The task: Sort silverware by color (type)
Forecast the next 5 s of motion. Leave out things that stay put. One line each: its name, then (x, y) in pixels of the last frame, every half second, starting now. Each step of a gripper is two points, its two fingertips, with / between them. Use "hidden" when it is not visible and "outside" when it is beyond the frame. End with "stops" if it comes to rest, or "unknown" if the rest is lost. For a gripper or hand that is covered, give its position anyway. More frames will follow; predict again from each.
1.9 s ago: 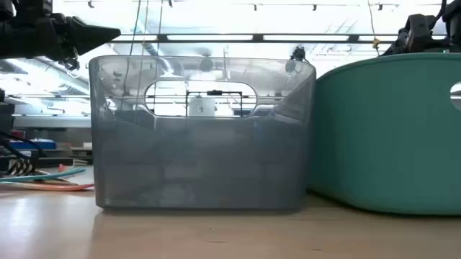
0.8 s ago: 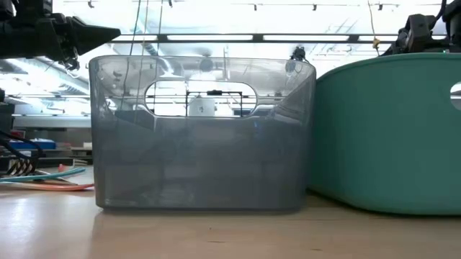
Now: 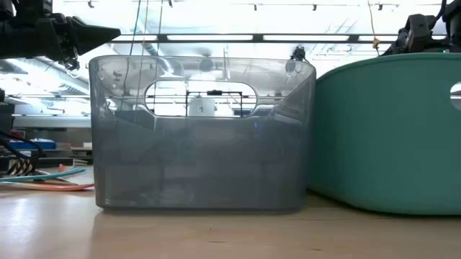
robot's left gripper: (119, 33)/(119, 33) (119, 33)/(119, 33) (119, 33)/(119, 33) (119, 33)/(119, 33) (119, 33)/(119, 33) (119, 34)/(119, 32) (118, 30)/(117, 27) (112, 10)/(111, 7) (113, 8)/(112, 6) (110, 5)/(110, 2) (112, 9)/(112, 6)
robot's right gripper: (349, 71)/(349, 72) (349, 71)/(349, 72) (349, 71)/(349, 72) (349, 71)/(349, 72) (349, 71)/(349, 72) (349, 71)/(349, 72) (349, 60)/(349, 60) (354, 51)/(354, 51) (345, 49)/(345, 50) (322, 52)/(322, 52) (329, 68)/(329, 68)

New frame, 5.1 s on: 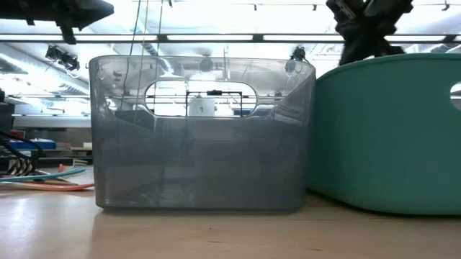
brown wooden utensil: hidden hidden hidden hidden hidden hidden hidden hidden hidden (368, 52) (364, 70)
robot's left gripper: (114, 9)/(114, 7) (125, 6)/(126, 4) (128, 8)/(129, 6) stops
robot's right gripper: (339, 73)/(340, 73) (431, 93)/(431, 93) outside outside (452, 161)/outside (459, 173)/outside outside outside (405, 127)/(406, 127) (343, 60)/(344, 61) (353, 80)/(353, 82)

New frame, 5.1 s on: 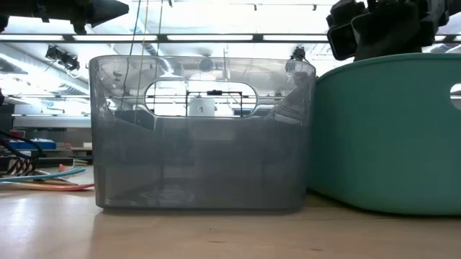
robot's right gripper: (353, 83)/(353, 84) (371, 120)/(372, 121) (373, 126)/(379, 137) (381, 124)/(388, 137) (382, 114)/(390, 128) (380, 87)/(389, 101) (399, 68)/(408, 81) outside outside outside outside

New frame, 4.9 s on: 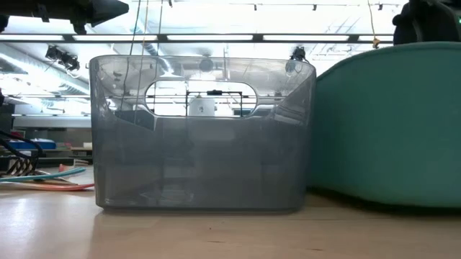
green plastic bin: (397, 126) (398, 135) stops
robot's right gripper: outside outside outside outside outside outside outside outside (437, 120)/(437, 120) (399, 112)/(400, 112) (356, 107)/(356, 107)

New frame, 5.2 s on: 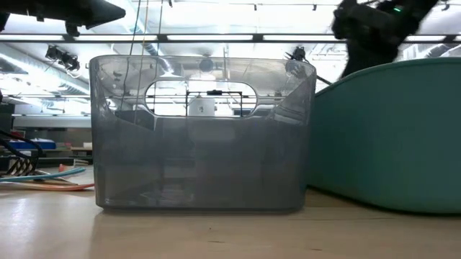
black fork: (333, 85) (262, 63) (256, 84) (251, 106) (252, 118) (257, 123) hidden hidden hidden hidden hidden
robot's left gripper: (124, 14)/(125, 12) (124, 12)/(125, 10) outside stops
robot's right gripper: (332, 94)/(333, 94) (267, 72)/(267, 72) (251, 98)/(251, 98) (257, 116)/(257, 116) (262, 126)/(262, 126) (266, 128)/(266, 128) (270, 141)/(270, 141) (270, 152)/(270, 153) (270, 153)/(270, 153) (268, 152)/(272, 153) (257, 127)/(261, 129)

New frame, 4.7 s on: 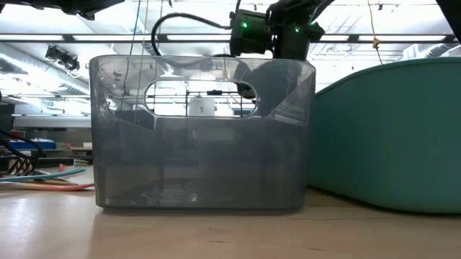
robot's left gripper: outside outside outside outside outside outside (125, 2)/outside (116, 52)/(114, 50) (103, 108)/(100, 108) (80, 146)/(67, 148) (75, 162)/(62, 164)
robot's right gripper: (266, 146)/(271, 147) (253, 118)/(257, 119) (283, 100)/(286, 100) (309, 64)/(311, 64) (344, 78)/(346, 78) (397, 110)/(403, 109) (415, 134)/(422, 134) (356, 99)/(361, 101) (334, 86)/(337, 89) (322, 79)/(325, 82) (319, 78)/(322, 81)

